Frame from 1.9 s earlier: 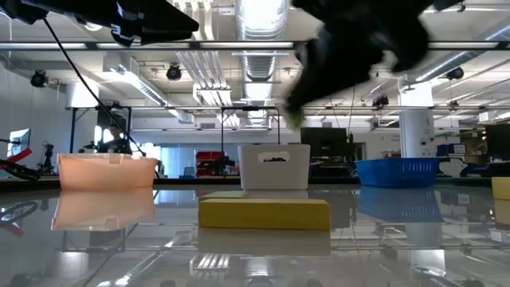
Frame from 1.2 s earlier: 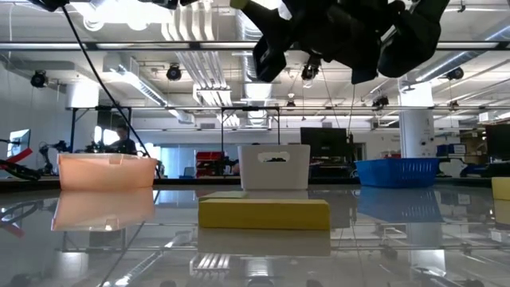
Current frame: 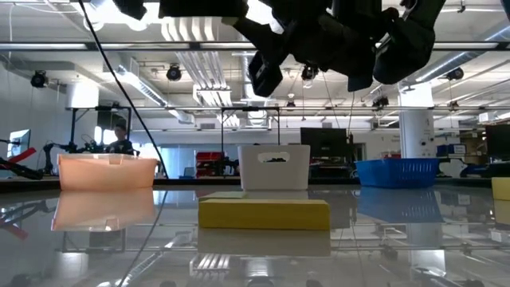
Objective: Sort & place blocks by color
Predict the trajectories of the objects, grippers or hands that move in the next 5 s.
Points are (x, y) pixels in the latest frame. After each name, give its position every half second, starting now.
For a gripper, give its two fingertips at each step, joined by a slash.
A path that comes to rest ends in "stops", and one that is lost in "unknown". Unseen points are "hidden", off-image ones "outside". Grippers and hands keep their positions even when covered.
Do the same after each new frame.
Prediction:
robot's left gripper: outside/(244, 8) outside/(246, 16) outside/(243, 14) (242, 2)/(243, 12) (184, 39)/(185, 44) (130, 130)/(137, 133) (111, 149)/(121, 154) (143, 131)/(152, 133) (182, 87)/(189, 82) (182, 86)/(189, 80) (180, 90)/(187, 84)
robot's right gripper: outside/(227, 10) outside/(226, 3) outside/(226, 9) outside/(225, 16) outside/(227, 33) outside/(230, 23) outside/(229, 28) outside/(239, 18) (323, 93)/(323, 99) (456, 136)/(456, 137) outside

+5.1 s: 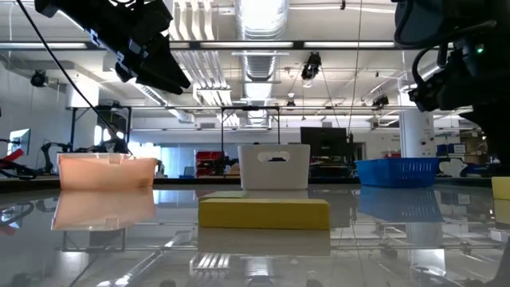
yellow block: (504, 188) (504, 188) (504, 188) (501, 189) (498, 189) (496, 190) (494, 190) (464, 183) (334, 142) (282, 134) (270, 151)
robot's right gripper: outside (492, 156)/(507, 156) (495, 166)/outside (488, 177)/(506, 178) (477, 166)/(497, 170) (495, 176)/outside (502, 208)/outside (468, 199)/(472, 199) (312, 131)/(315, 133) (271, 121)/(274, 122) (262, 141)/(267, 142)

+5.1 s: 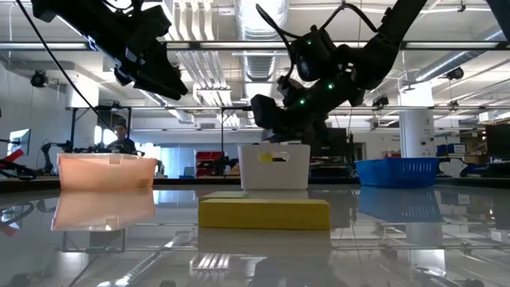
red block: hidden hidden hidden hidden hidden hidden (479, 143) (393, 97) (390, 118) (391, 136) (392, 151)
robot's right gripper: (261, 139)/(268, 140) (253, 96)/(262, 104) (289, 50)/(292, 68) outside outside outside (478, 140)/(494, 142) (384, 102)/(393, 102) (387, 121)/(395, 121) (391, 144)/(398, 143) (388, 156)/(395, 155)

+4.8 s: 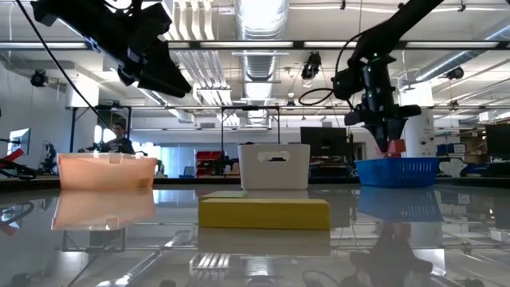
red block: (391, 147) (392, 159) hidden hidden hidden hidden hidden hidden hidden hidden hidden
robot's left gripper: (182, 93)/(188, 89) (182, 93)/(188, 88) (182, 93)/(189, 88) (184, 91)/(190, 86) (191, 80)/(198, 70) (198, 45)/(198, 24) (220, 18)/outside (224, 69)/(225, 43) (228, 132)/(211, 126) (227, 147)/(186, 155) (249, 171)/(201, 185)
robot's right gripper: (386, 151)/(393, 150) (386, 160)/(398, 157) (386, 146)/(396, 144) (364, 106)/(368, 105) (313, 105)/(314, 105) (308, 69)/(308, 69) (306, 74)/(306, 74) (299, 50)/(299, 50) (310, 23)/(310, 23) (312, 25)/(312, 25) (312, 27)/(312, 27)

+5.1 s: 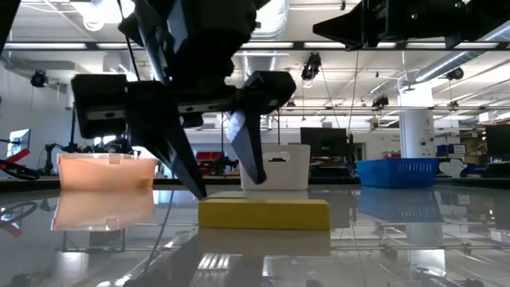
flat green block: (223, 197) (235, 197) (248, 197) (200, 172) (152, 147) (120, 142) hidden hidden hidden hidden hidden
robot's left gripper: (254, 180)/(206, 194) (256, 200)/(218, 211) (252, 199)/(231, 206) (238, 157)/(227, 162) (170, 113)/(173, 118) (124, 138)/(132, 141) (124, 153)/(133, 156) (126, 154)/(136, 157) stops

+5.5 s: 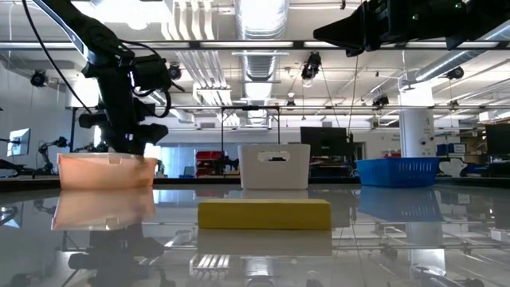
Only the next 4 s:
long yellow block: (265, 214) (265, 214) (265, 214) (265, 214) (265, 214) (265, 214) (265, 214) (265, 214) (260, 165)
robot's left gripper: (127, 156)/(138, 159) (144, 135)/(159, 136) (181, 97)/(187, 92) (224, 96)/(216, 89) (262, 147)/(255, 140) (241, 181)/(230, 182) (241, 186)/(225, 190) (253, 215)/(243, 224) (239, 212)/(234, 217)
robot's right gripper: (313, 34)/(313, 34) (313, 34)/(313, 34) (322, 41)/(322, 41) (324, 42)/(324, 42) (318, 53)/(318, 53) (315, 49)/(315, 49) outside (297, 17)/(297, 17) (296, 16)/(296, 16)

